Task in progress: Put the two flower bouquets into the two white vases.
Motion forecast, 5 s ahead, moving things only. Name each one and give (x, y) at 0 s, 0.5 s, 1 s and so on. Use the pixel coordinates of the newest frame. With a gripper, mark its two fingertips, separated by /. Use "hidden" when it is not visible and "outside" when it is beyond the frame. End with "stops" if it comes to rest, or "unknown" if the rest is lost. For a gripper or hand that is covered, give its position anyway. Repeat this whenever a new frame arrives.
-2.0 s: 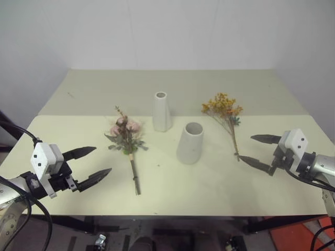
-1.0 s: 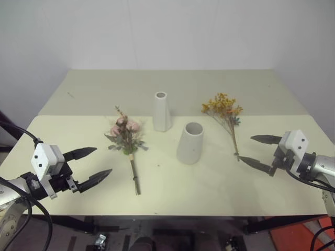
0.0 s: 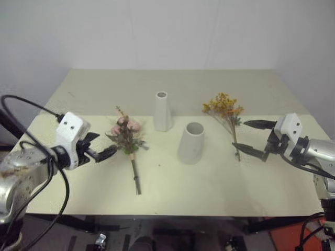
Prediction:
pink rose bouquet: (128, 143) (128, 143) (128, 143) (125, 143) (113, 130) (86, 79) (101, 48) (116, 18) (133, 10) (144, 17) (154, 22)
left gripper: (100, 134)/(118, 147) (114, 147)/(130, 158) (122, 158)/(138, 167) (122, 162)/(129, 165) (109, 152)/(113, 153) (88, 114)/(93, 116) (106, 84)/(110, 86) (123, 54)/(127, 56) (140, 46)/(144, 47) (150, 53)/(153, 54) (159, 58)/(162, 59)
right gripper: (243, 123)/(232, 143) (238, 112)/(228, 135) (230, 110)/(224, 136) (232, 113)/(225, 139) (236, 115)/(229, 139) (238, 108)/(227, 129) (240, 104)/(227, 123) (242, 100)/(228, 117) (245, 100)/(230, 116) (253, 103)/(235, 118) (261, 104)/(241, 119)

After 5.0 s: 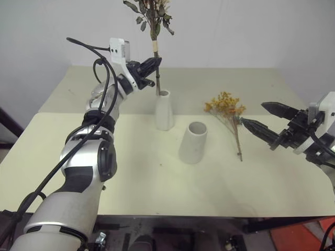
pink rose bouquet: (154, 22) (154, 16) (159, 25) (159, 33) (160, 41) (161, 47) (161, 49) (165, 47) (170, 66) stops
left gripper: (159, 58)/(162, 59) (160, 50)/(163, 51) (163, 60)/(166, 61) (162, 68)/(165, 70) (163, 77)/(166, 79) (162, 83)/(165, 85) (161, 85)/(164, 87) (163, 79)/(169, 81) (156, 74)/(172, 82) (133, 84)/(147, 96) (137, 97)/(146, 114)
right gripper: (261, 104)/(241, 119) (262, 106)/(242, 121) (265, 107)/(244, 122) (264, 108)/(244, 122) (260, 102)/(241, 118) (252, 104)/(234, 119) (249, 105)/(231, 119) (248, 105)/(230, 119) (247, 106)/(229, 120) (242, 108)/(226, 122) (242, 113)/(226, 124)

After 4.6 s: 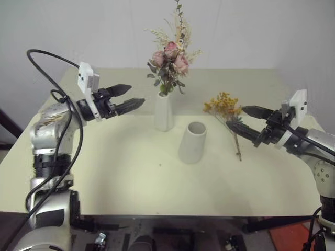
yellow flower bouquet: (228, 119) (228, 119) (227, 119) (225, 118) (225, 113) (229, 100) (240, 54) (235, 40) (221, 41) (197, 53) (184, 87)
left gripper: (132, 86)/(145, 99) (138, 100)/(146, 118) (143, 110)/(147, 133) (144, 111)/(149, 134) (145, 111)/(150, 133) (146, 111)/(151, 133) (142, 108)/(148, 130) (138, 105)/(145, 127) stops
right gripper: (241, 108)/(226, 122) (242, 114)/(226, 124) (242, 121)/(226, 127) (238, 128)/(223, 133) (234, 127)/(224, 130) (233, 116)/(229, 117) (233, 83)/(230, 85) (222, 71)/(219, 73) (208, 74)/(205, 76) (191, 86)/(188, 88) (196, 102)/(184, 108)

